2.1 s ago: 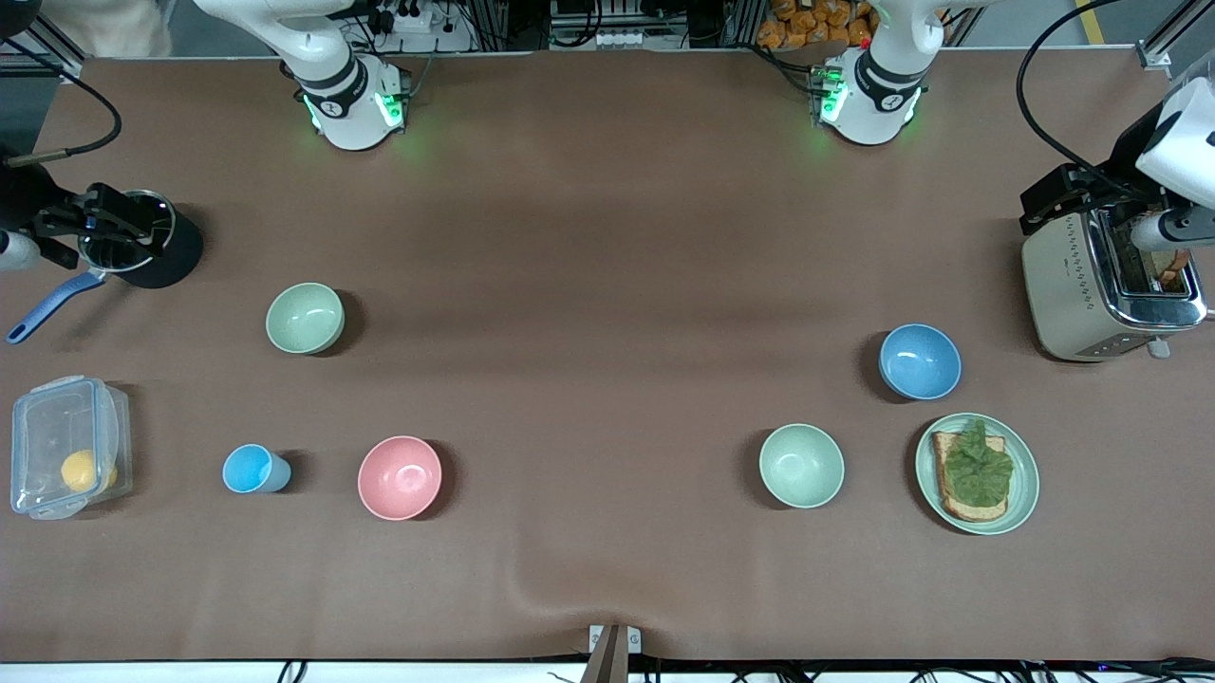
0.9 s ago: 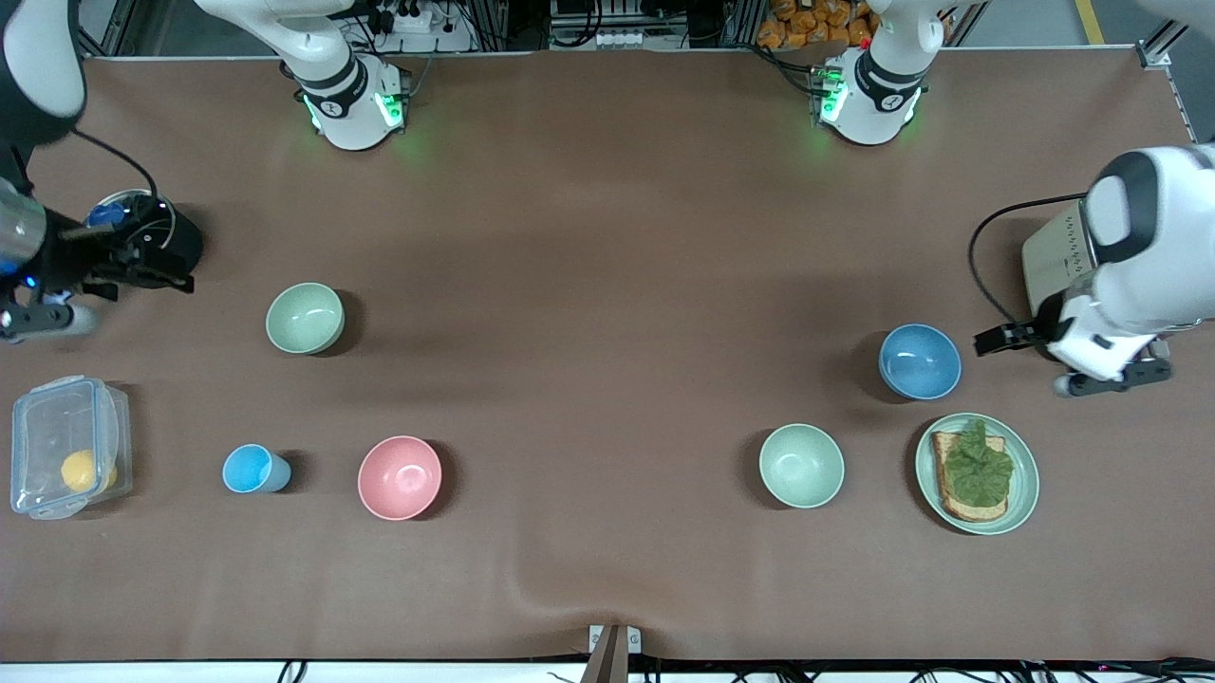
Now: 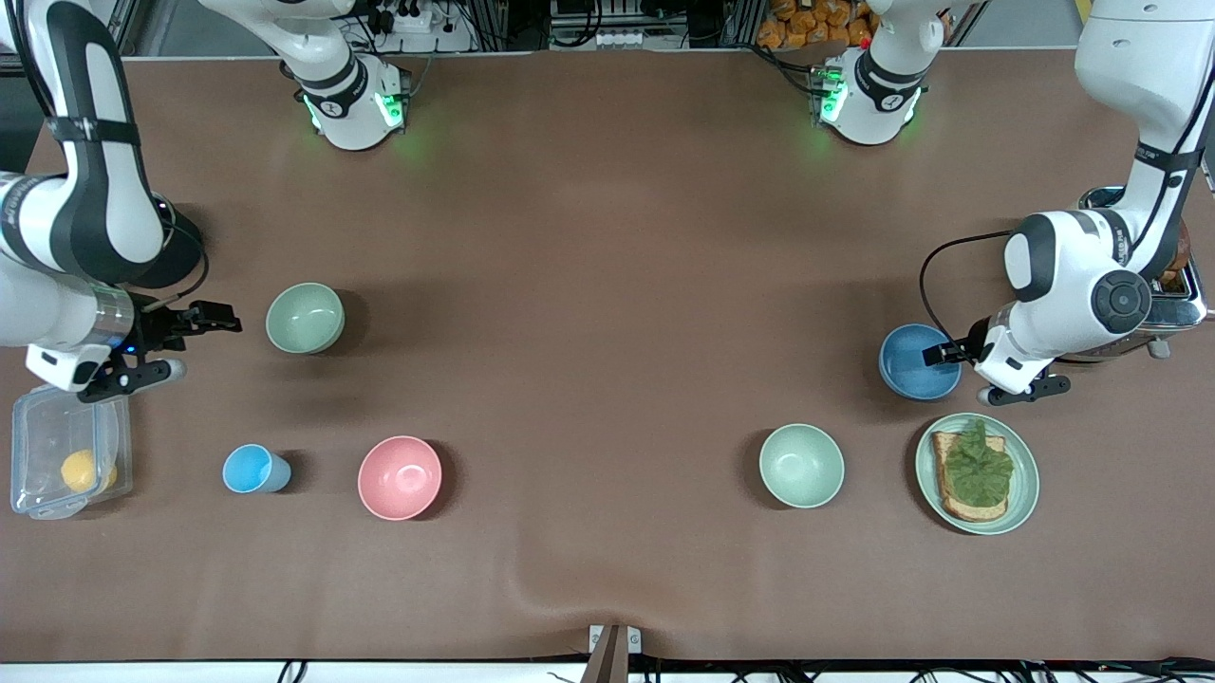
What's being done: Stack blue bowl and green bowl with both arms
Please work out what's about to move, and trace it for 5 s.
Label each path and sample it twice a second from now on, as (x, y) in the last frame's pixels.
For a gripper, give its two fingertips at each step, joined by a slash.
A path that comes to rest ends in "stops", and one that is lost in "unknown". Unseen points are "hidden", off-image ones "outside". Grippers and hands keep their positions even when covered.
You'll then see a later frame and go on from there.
green bowl: (304, 319) (304, 319) (304, 319) (304, 319) (324, 319) (350, 319) (398, 315) (486, 304) (567, 296) (620, 298) (640, 302)
blue bowl: (919, 362) (918, 362) (913, 363) (912, 370) (909, 373) (907, 375) (891, 375) (850, 370) (828, 363) (825, 363) (804, 358)
robot's left gripper: (929, 362)/(969, 353) (933, 361)/(965, 355) (944, 359)/(949, 358) (948, 365)/(950, 365) (952, 371)/(954, 371) (958, 371)/(961, 370) (928, 371)/(930, 371) (885, 360)/(888, 360) (864, 355)/(866, 354) stops
robot's right gripper: (183, 343)/(236, 326) (228, 335)/(274, 319) (247, 335)/(288, 320) (261, 335)/(286, 325) (276, 330)/(278, 330) (290, 325)/(292, 325) (366, 314)/(367, 314) (458, 296)/(460, 297) (535, 281)/(537, 281) (599, 284)/(601, 285) (612, 288)/(616, 290)

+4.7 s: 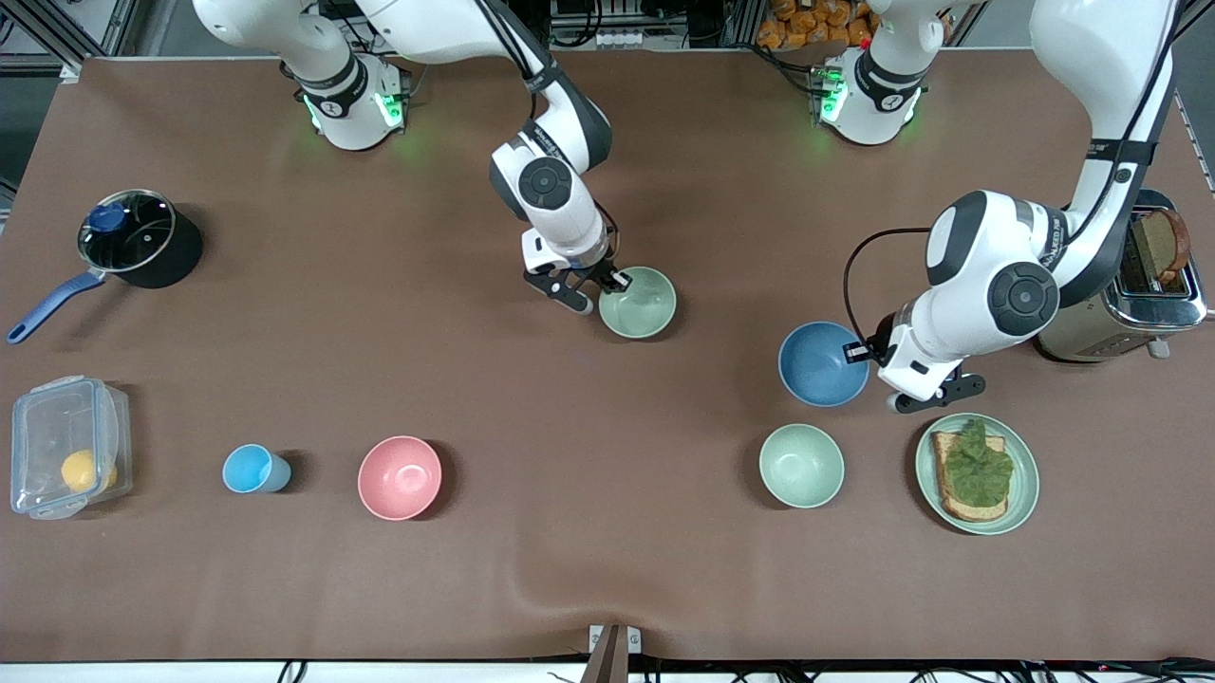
blue bowl: (824, 364) (788, 353) (759, 339) (735, 322) (711, 305) (691, 297) (663, 289) (644, 284) (643, 289) (645, 295) (645, 301)
robot's left gripper: (860, 355)/(862, 354) (835, 349)/(838, 348) (781, 323)/(783, 322) (765, 302)/(767, 301) (744, 289)/(746, 288) (722, 284)/(724, 283) (693, 274)/(696, 274) (673, 273)/(675, 272) (675, 278)/(677, 277) (676, 282)/(678, 281) (678, 288)/(680, 288)
robot's right gripper: (608, 288)/(610, 289) (606, 286)/(623, 296) (586, 279)/(623, 308) (560, 298)/(585, 337) (558, 303)/(577, 346) (571, 304)/(585, 348) (584, 301)/(598, 345) stops

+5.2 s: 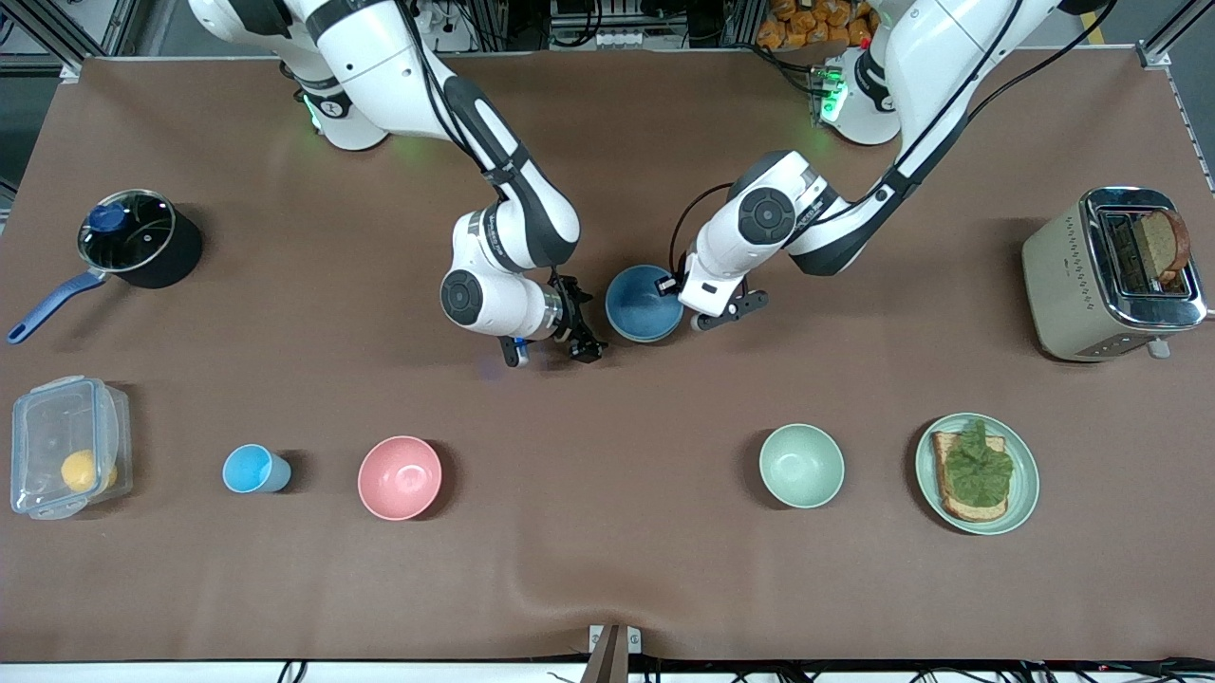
robot's left gripper: (674, 290)/(678, 289) (656, 300)/(689, 286) (672, 309)/(719, 289) (746, 325)/(802, 299) (828, 349)/(889, 324) (895, 334)/(963, 315) (977, 309)/(1052, 301) (1001, 270)/(1082, 267) (1005, 256)/(1085, 252) (1017, 255)/(1097, 250) (1036, 243)/(1117, 237)
robot's right gripper: (589, 300)/(603, 344) (590, 300)/(604, 345) (590, 302)/(604, 347) (562, 300)/(580, 344) (479, 294)/(505, 338) (302, 294)/(345, 331) (178, 283)/(231, 307) (81, 270)/(141, 285) (84, 273)/(150, 281) (95, 277)/(162, 284) (97, 277)/(164, 284)

